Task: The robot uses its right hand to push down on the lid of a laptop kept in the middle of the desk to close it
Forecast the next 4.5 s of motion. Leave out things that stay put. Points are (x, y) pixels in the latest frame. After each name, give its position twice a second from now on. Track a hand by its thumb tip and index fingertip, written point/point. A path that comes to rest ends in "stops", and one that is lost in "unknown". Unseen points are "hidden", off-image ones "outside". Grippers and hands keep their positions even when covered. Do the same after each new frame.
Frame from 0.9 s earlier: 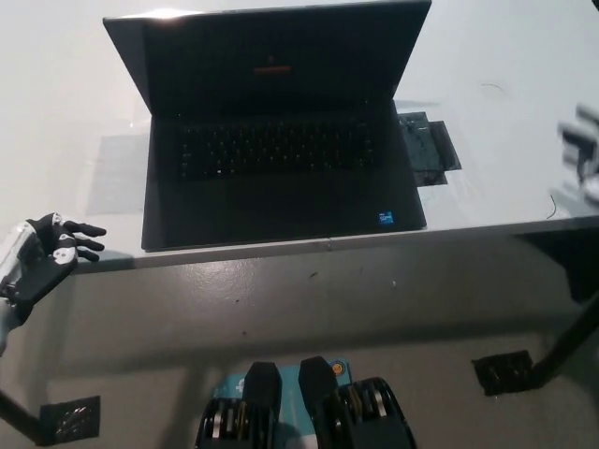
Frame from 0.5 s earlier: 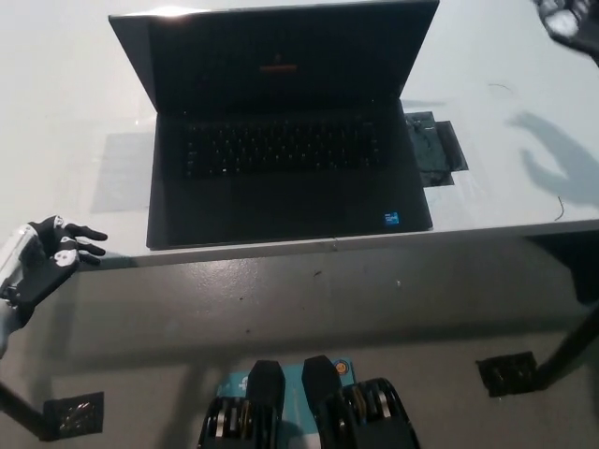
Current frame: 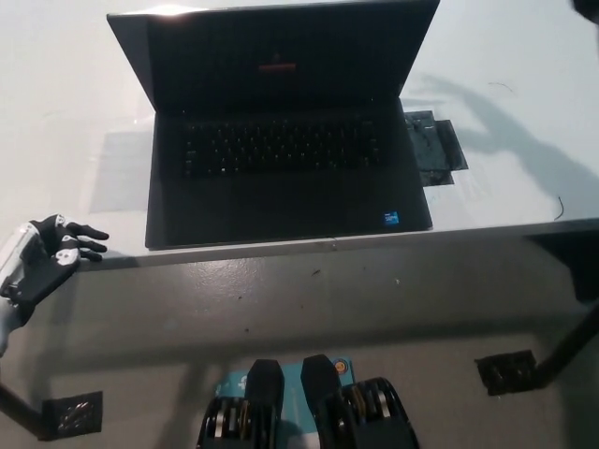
grey laptop: (284, 124) (284, 124) (285, 125) (290, 138) (286, 172) stops
left robot hand: (69, 240)/(109, 237) (72, 231)/(111, 225) (74, 226)/(113, 220) (71, 222)/(111, 216) (68, 214)/(108, 212) (67, 210)/(107, 208) (66, 209)/(107, 208) (66, 210)/(107, 210) stops
right robot hand: outside outside (316, 4)/(311, 0) (353, 33)/(342, 13) (375, 144)/(362, 76) (384, 196)/(373, 141) (395, 217)/(384, 166) (466, 167)/(457, 99) (576, 231)/(570, 161) (580, 238)/(576, 168)

